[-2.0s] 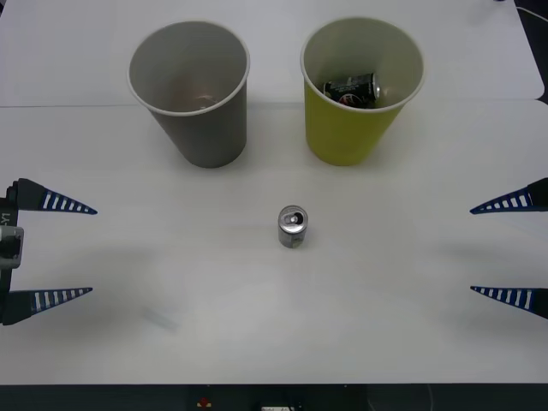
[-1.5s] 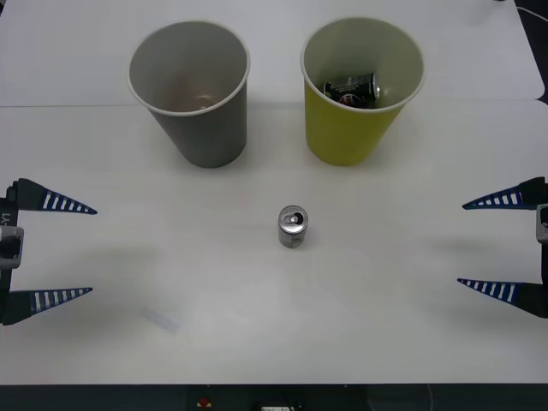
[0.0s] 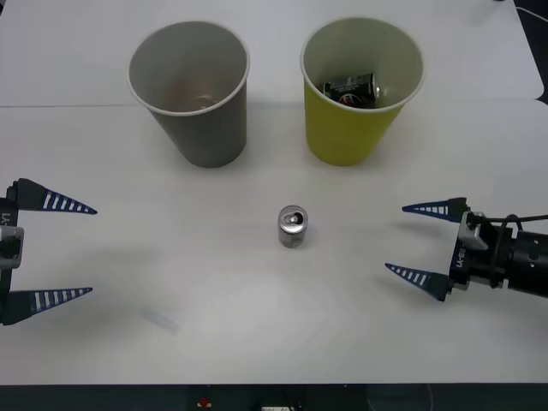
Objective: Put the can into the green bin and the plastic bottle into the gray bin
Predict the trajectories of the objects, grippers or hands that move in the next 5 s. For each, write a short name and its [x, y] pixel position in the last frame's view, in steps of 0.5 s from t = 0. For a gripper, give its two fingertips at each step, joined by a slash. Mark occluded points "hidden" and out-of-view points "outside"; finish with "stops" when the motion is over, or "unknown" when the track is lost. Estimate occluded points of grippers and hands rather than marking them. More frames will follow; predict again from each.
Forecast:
black soda can: [293, 227] [293, 227] [293, 227] [293, 227] [293, 227] [291, 226] [289, 225] [298, 221] [329, 218] [375, 223] [417, 227]
robot's right gripper: [390, 263]/[406, 211] [354, 259]/[370, 211] [320, 258]/[338, 212] [296, 253]/[316, 208] [278, 249]/[299, 205] [272, 241]/[289, 207] [276, 226]/[278, 223] [285, 222]/[286, 219] [313, 219]/[314, 216] [360, 224]/[361, 220] [404, 227]/[406, 224]

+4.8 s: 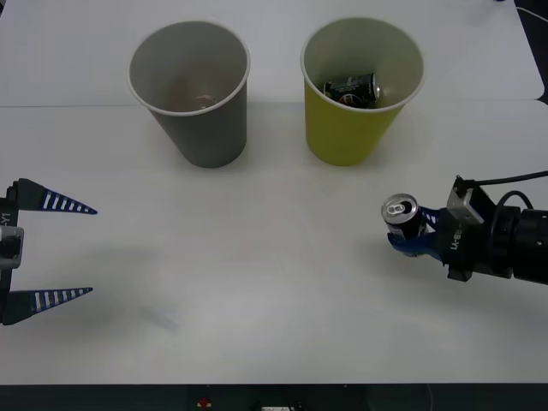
black soda can: [405, 225] [435, 229] [446, 228] [446, 165] [445, 100] [429, 46] [403, 37] [376, 63] [348, 88] [350, 100] [352, 102]
robot's right gripper: [389, 226]/[391, 222] [419, 230]/[421, 227] [428, 228]/[430, 225] [423, 169]/[426, 166] [426, 107]/[428, 104] [416, 49]/[419, 46] [392, 15]/[395, 13] [373, 13]/[376, 11] [359, 17]/outside [349, 22]/outside [352, 17]/outside

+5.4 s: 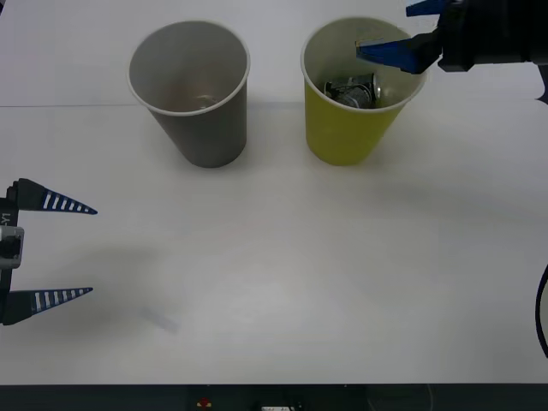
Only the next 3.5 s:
robot's right gripper: [362, 38]/[408, 3] [370, 91]/[413, 49] [383, 148]/[419, 94] [404, 207]/[432, 145] [425, 241]/[447, 177] [446, 262]/[462, 195] [478, 266]/[486, 198] [499, 279]/[499, 207]

